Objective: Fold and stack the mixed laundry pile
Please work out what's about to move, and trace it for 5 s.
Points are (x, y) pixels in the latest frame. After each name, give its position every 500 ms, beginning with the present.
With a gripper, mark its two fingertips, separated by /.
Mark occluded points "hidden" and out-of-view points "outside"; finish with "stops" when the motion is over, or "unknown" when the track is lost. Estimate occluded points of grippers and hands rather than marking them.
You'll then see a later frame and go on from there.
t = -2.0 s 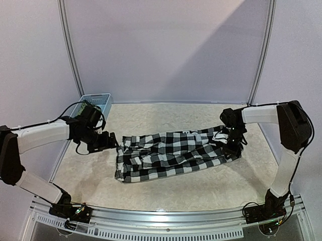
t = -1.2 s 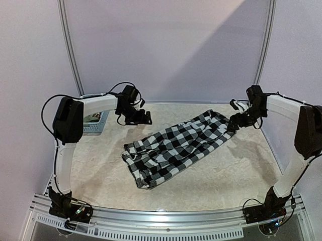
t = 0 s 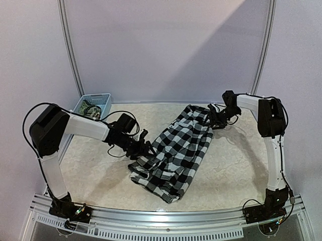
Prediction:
black and white checked shirt: (176, 153) (179, 156) (179, 156) (179, 156) (179, 156) (178, 155) (180, 154) (184, 154) stops
robot's left gripper: (147, 159)/(156, 155) (153, 168)/(164, 166) (147, 170)/(160, 168) (128, 151)/(147, 149) (128, 158)/(143, 155) (138, 166)/(152, 164) (154, 174)/(166, 174) (161, 175)/(175, 177) (133, 172)/(150, 173) (143, 180)/(157, 178) (160, 186)/(170, 182)
robot's right gripper: (203, 126)/(210, 129) (197, 125)/(205, 127) (191, 124)/(200, 123) (206, 107)/(212, 107) (187, 128)/(190, 129) (178, 131)/(182, 132) (179, 130)/(184, 130) (206, 129)/(214, 127) (214, 145)/(223, 142) (214, 160)/(223, 164) (212, 178)/(221, 182)

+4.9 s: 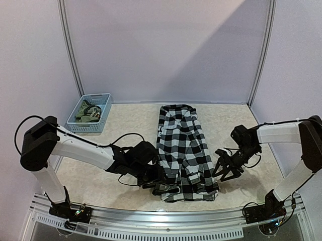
black and white checked shirt: (184, 155) (185, 155) (186, 155) (184, 146) (182, 138) (182, 134) (182, 132) (180, 130) (179, 129) stops
robot's left gripper: (159, 185)/(169, 182) (164, 190)/(171, 187) (170, 189)/(170, 189) (174, 171)/(174, 171) (169, 149)/(169, 149) (167, 135)/(167, 135) (165, 133)/(165, 133) (159, 125)/(168, 121) (148, 116)/(164, 112) (166, 123)/(176, 119) (164, 120)/(172, 114)
robot's right gripper: (213, 176)/(221, 180) (212, 184)/(220, 187) (214, 180)/(214, 180) (211, 153)/(211, 153) (209, 139)/(209, 139) (202, 126)/(202, 126) (199, 124)/(199, 124) (199, 116)/(203, 122) (211, 107)/(214, 111) (194, 120)/(195, 122) (194, 132)/(196, 134)

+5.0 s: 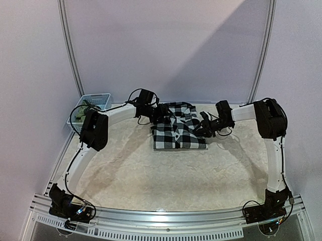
robot's left gripper: (164, 120)/(172, 114) (148, 103)/(162, 96) (152, 126)/(163, 119) (155, 127)/(165, 122) (151, 113)/(168, 113) (149, 102)/(161, 112) (160, 136)/(161, 150) (164, 142)/(163, 154) (162, 144)/(161, 153) (162, 145)/(161, 151) (160, 149)/(160, 150)
robot's right gripper: (194, 132)/(196, 134) (194, 118)/(198, 120) (181, 114)/(182, 115) (176, 129)/(178, 129) (181, 118)/(189, 118) (200, 133)/(204, 126) (204, 148)/(204, 137) (199, 154)/(197, 143) (199, 153)/(197, 145) (198, 150)/(197, 142) (200, 150)/(200, 149)

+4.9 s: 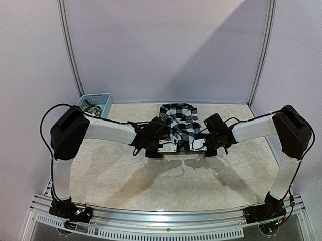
black and white checked shirt: (179, 130) (179, 136) (180, 143) (180, 140) (180, 135) (180, 135) (180, 135) (179, 135) (178, 133) stops
robot's left gripper: (160, 149)/(160, 150) (160, 149)/(160, 150) (158, 150)/(158, 150) (165, 119)/(165, 119) (162, 114)/(166, 118) (146, 98)/(158, 102) (162, 115)/(170, 115) (162, 123)/(169, 119) (153, 110)/(163, 106) (136, 108)/(148, 107) (140, 118)/(153, 118)
robot's right gripper: (199, 150)/(199, 149) (206, 151)/(206, 150) (206, 155)/(206, 155) (205, 124)/(205, 124) (198, 120)/(201, 116) (202, 112)/(209, 108) (196, 118)/(200, 117) (192, 126)/(197, 129) (196, 114)/(203, 114) (194, 152)/(196, 138) (193, 153)/(193, 137)

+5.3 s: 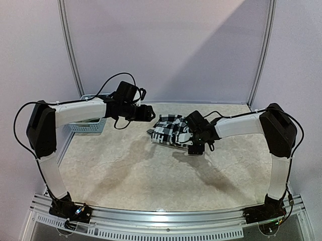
robot's left gripper: (142, 116)/(155, 116) (142, 111)/(156, 112) (143, 121)/(159, 117) (150, 117)/(163, 113) (152, 127)/(164, 122) (157, 129)/(168, 122) (149, 130)/(161, 123) (149, 129)/(160, 122) (157, 130)/(165, 121) (162, 131)/(168, 124) (168, 129)/(168, 129)
robot's right gripper: (191, 151)/(192, 136) (189, 140)/(196, 126) (194, 130)/(204, 128) (200, 131)/(209, 139) (199, 129)/(206, 139) (198, 130)/(205, 139) (198, 131)/(207, 139) (200, 120)/(207, 124) (192, 133)/(198, 136) stops

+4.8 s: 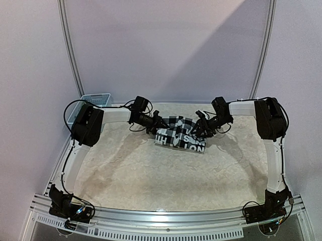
black and white checked shirt: (181, 134) (160, 131) (139, 128) (118, 103) (135, 118) (157, 137) (157, 138) (157, 138) (160, 138) (172, 140) (178, 142)
robot's left gripper: (166, 131)/(169, 128) (162, 122)/(162, 122) (131, 112)/(132, 112) (117, 89)/(118, 89) (138, 107)/(140, 107) (152, 111)/(171, 115) (118, 114)/(135, 116) (125, 121)/(139, 120) (136, 130)/(143, 129) (156, 141)/(165, 140) (143, 124)/(154, 123)
robot's right gripper: (191, 133)/(197, 137) (196, 128)/(202, 132) (204, 121)/(209, 123) (204, 121)/(209, 124) (204, 122)/(209, 125) (208, 124)/(215, 127) (202, 128)/(211, 128) (184, 146)/(191, 150) (182, 143)/(185, 144) (205, 138)/(209, 139) (205, 108)/(212, 106)

